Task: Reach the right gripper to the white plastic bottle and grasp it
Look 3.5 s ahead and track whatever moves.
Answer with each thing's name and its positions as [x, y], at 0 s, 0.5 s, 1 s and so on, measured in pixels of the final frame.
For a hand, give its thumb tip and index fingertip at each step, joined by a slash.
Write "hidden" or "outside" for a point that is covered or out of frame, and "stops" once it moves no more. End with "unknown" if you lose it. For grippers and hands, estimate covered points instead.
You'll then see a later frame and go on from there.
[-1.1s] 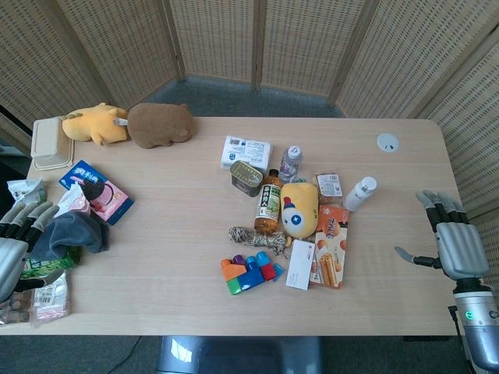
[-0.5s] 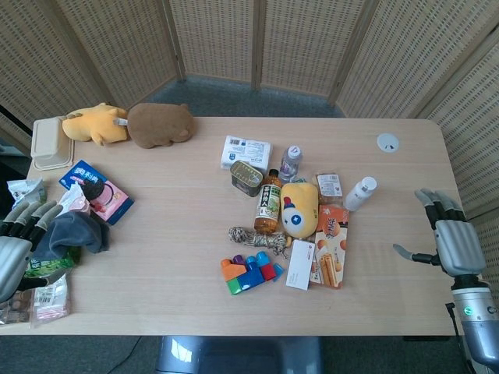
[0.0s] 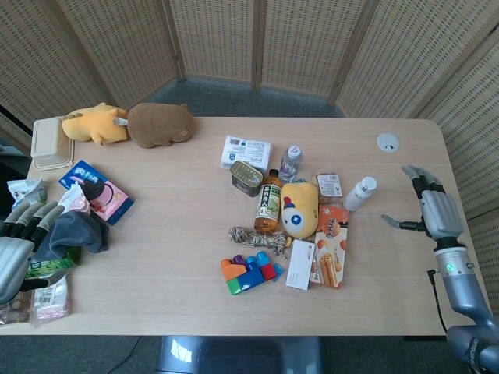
white plastic bottle: [359, 194] [359, 194] [359, 194] [356, 192] [354, 190] [364, 196] [372, 190] [383, 180]
left robot hand: [68, 270]/[64, 206] [70, 269]/[69, 206] [71, 269]/[70, 207] [64, 271]/[61, 208] [57, 274]/[52, 209] [59, 274]/[56, 209] [61, 275]/[57, 210] [57, 278]/[52, 213]
right robot hand: [381, 216]/[402, 168] [372, 206]/[390, 164] [361, 203]/[377, 166] [342, 203]/[356, 166] [337, 200]/[348, 169] [343, 194]/[355, 183] [349, 186]/[363, 180] [358, 175]/[373, 170]

